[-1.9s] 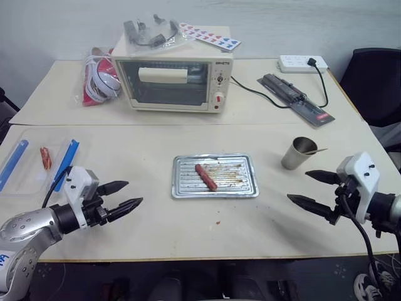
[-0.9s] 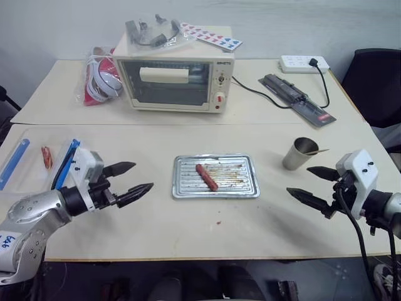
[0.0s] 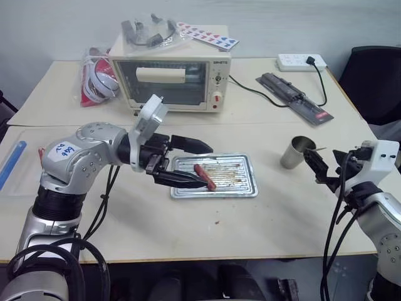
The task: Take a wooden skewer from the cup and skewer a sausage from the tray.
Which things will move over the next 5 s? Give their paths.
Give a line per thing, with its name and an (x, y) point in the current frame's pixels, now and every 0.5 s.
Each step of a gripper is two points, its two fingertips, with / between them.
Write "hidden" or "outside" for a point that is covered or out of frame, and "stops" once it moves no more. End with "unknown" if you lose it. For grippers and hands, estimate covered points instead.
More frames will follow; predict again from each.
wooden skewer: (308, 153) (307, 153) (306, 148) (307, 124) (240, 139) (223, 145) (221, 142) (225, 138) (224, 133) (172, 155) (152, 172)
left gripper: (213, 150)/(208, 184) (213, 149)/(209, 181) (209, 148)/(207, 180) (198, 146)/(200, 175) (199, 137)/(206, 166) (205, 138)/(213, 159) (210, 134)/(219, 153) (214, 135)/(220, 146) (213, 136)/(215, 140) (161, 157)/(162, 161) (143, 172)/(144, 177)
right gripper: (333, 150)/(305, 150) (320, 145)/(309, 145) (318, 136)/(316, 138) (328, 104)/(326, 107) (264, 117)/(262, 119) (247, 125)/(245, 127) (247, 123)/(244, 125) (244, 124)/(242, 127) (244, 129)/(241, 132) (233, 160)/(225, 169) (212, 176)/(204, 184)

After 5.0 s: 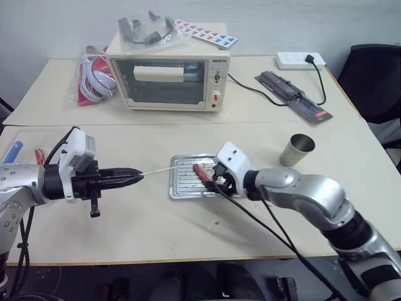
wooden skewer: (152, 172) (154, 168) (154, 165) (154, 167) (176, 172) (192, 177) (194, 177) stops
red sausage: (206, 177) (204, 177) (202, 176) (214, 176) (229, 179) (241, 183) stops
left gripper: (143, 172)/(144, 177) (143, 169)/(144, 172) (143, 166)/(144, 170) (146, 166)/(147, 171) (164, 170)/(164, 175) (177, 174)/(177, 178) (179, 173)/(178, 177) stops
right gripper: (212, 176)/(204, 184) (210, 179)/(202, 184) (209, 177)/(204, 184) (220, 175)/(214, 181) (235, 176)/(231, 186) (246, 178)/(244, 190) stops

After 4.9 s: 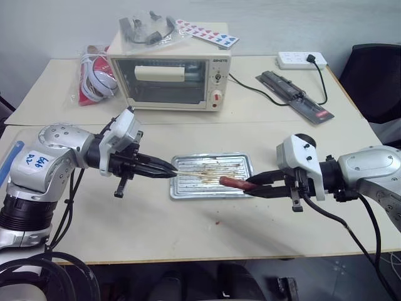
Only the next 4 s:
wooden skewer: (192, 174) (194, 174) (199, 176) (204, 177) (194, 172) (122, 167) (27, 165) (36, 157) (42, 184)
red sausage: (241, 184) (240, 183) (234, 183) (230, 182) (216, 172) (142, 156) (40, 149) (47, 140) (51, 167)
left gripper: (178, 170)/(177, 175) (179, 170)/(179, 175) (185, 171)/(183, 177) (190, 171)/(189, 177) (179, 169)/(179, 174) (112, 171)/(113, 174) (20, 174)/(21, 178) (27, 160)/(30, 163) (0, 173)/(11, 179)
right gripper: (246, 180)/(243, 192) (244, 179)/(242, 191) (240, 178)/(238, 190) (236, 176)/(234, 190) (240, 159)/(236, 178) (233, 138)/(229, 168) (218, 126)/(213, 160) (219, 131)/(214, 164) (220, 130)/(215, 164)

